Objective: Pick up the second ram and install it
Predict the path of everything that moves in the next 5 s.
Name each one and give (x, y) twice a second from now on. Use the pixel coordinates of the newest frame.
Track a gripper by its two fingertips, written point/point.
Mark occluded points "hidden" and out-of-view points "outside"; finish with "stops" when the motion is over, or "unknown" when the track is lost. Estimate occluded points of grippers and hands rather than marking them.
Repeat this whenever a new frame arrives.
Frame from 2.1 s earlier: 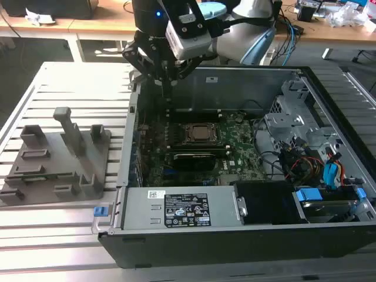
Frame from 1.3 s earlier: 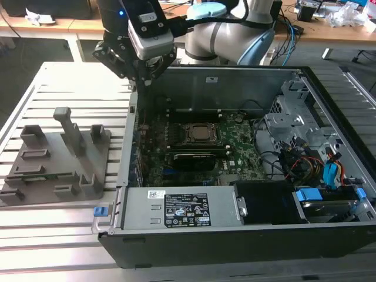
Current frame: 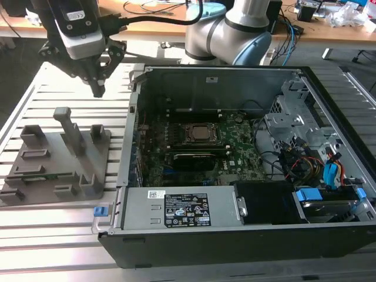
gripper: (91, 101)/(90, 101) (76, 101)/(75, 101) (59, 101)/(59, 101) (41, 101)/(41, 101) (26, 103)/(25, 103) (0, 107)/outside outside stops

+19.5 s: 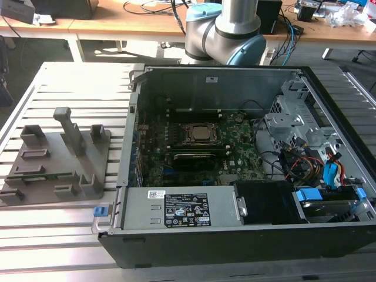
gripper: outside outside outside outside outside outside outside outside outside (0, 113)/outside (2, 115)/outside

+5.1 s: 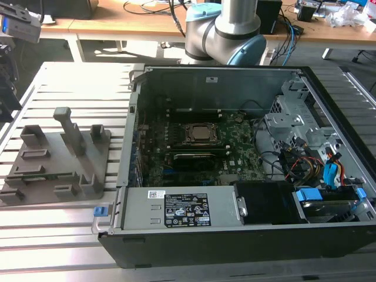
gripper: (2, 116)/outside (3, 118)/outside (5, 120)/outside (6, 121)/outside (8, 123)/outside (9, 125)/(1, 136) (10, 127)/(2, 138) (12, 129)/(4, 140) (13, 130)/(5, 141) (15, 132)/(7, 144) (16, 134)/(9, 145)

